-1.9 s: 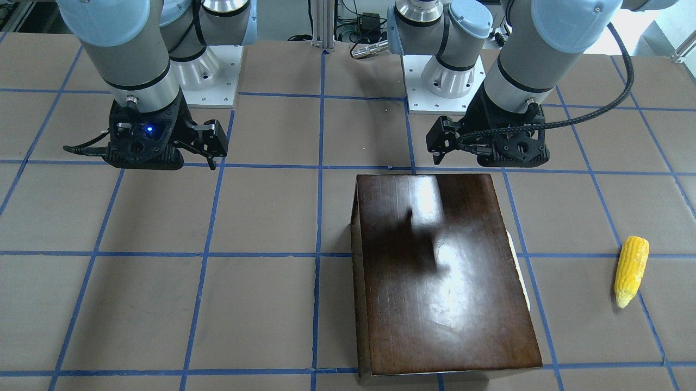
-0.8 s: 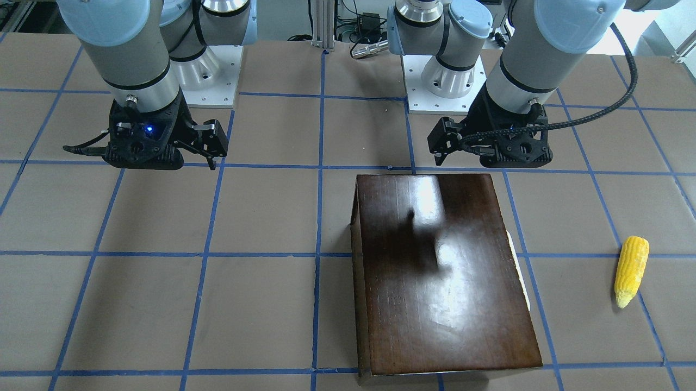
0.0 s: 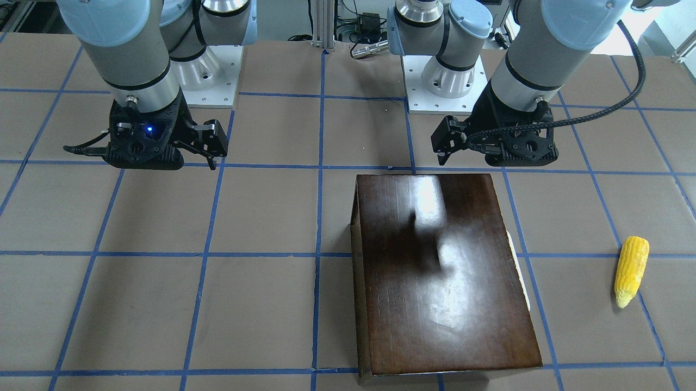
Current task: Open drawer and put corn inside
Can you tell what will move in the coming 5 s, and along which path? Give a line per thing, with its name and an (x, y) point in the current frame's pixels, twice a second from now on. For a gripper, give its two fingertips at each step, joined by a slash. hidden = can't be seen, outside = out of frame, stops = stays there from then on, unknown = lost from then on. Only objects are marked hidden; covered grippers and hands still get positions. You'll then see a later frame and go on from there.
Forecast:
robot's left gripper: (489, 161)/(441, 162) (493, 165)/(445, 166) (552, 174)/(505, 179) (606, 201)/(560, 201) (610, 245)/(569, 240) (586, 270)/(549, 262) (562, 282)/(528, 271) (545, 287)/(512, 276) (538, 290)/(506, 278) (539, 292)/(507, 279) (543, 293)/(511, 279)

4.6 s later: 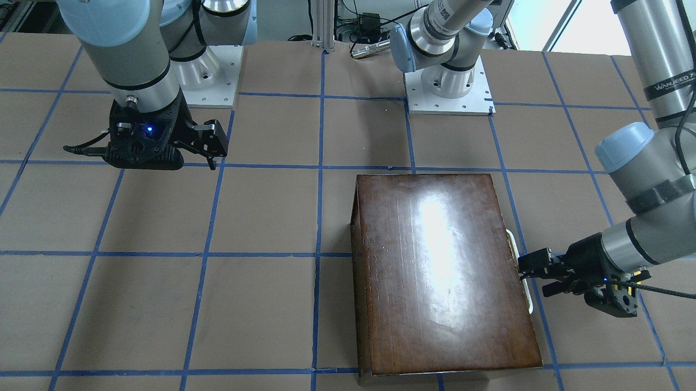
wooden drawer with white handle: (508, 270) (512, 270) (516, 270) (520, 270) (525, 270) (530, 270) (535, 270) (541, 270) (546, 270) stops
robot's left gripper: (540, 292)/(508, 279) (543, 293)/(511, 279) (551, 291)/(519, 278) (555, 291)/(524, 278) (563, 291)/(531, 278) (571, 292)/(539, 277) (581, 291)/(550, 276) (588, 290)/(555, 275) (598, 289)/(565, 273) (609, 286)/(575, 270) (641, 277)/(604, 261)

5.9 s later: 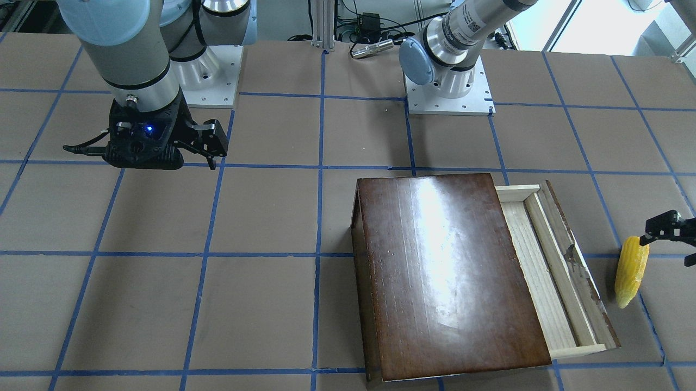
yellow corn cob: (631, 270) (631, 270) (631, 271) (640, 274) (648, 277) (666, 271) (681, 262) (648, 264) (613, 268) (574, 274) (554, 279)
robot's left gripper: (682, 262)/(641, 243) (656, 259)/(618, 239) (652, 262)/(616, 242) (649, 264)/(617, 246) (648, 262)/(632, 253) (681, 263)/(662, 254) (695, 242)/(681, 238) (661, 232)/(648, 231) (597, 239)/(586, 240) (564, 246)/(553, 247) (542, 250)/(531, 249)

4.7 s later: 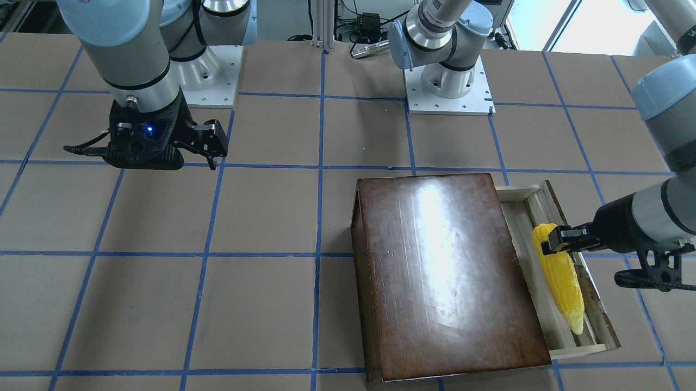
yellow corn cob: (559, 276) (550, 280) (541, 285) stops
robot's left gripper: (554, 249)/(543, 249) (538, 250)/(528, 250) (539, 263)/(524, 262) (561, 259)/(523, 259) (588, 244)/(546, 243) (575, 220)/(526, 222) (530, 201)/(476, 199) (506, 183)/(454, 182) (498, 175)/(448, 176) stops

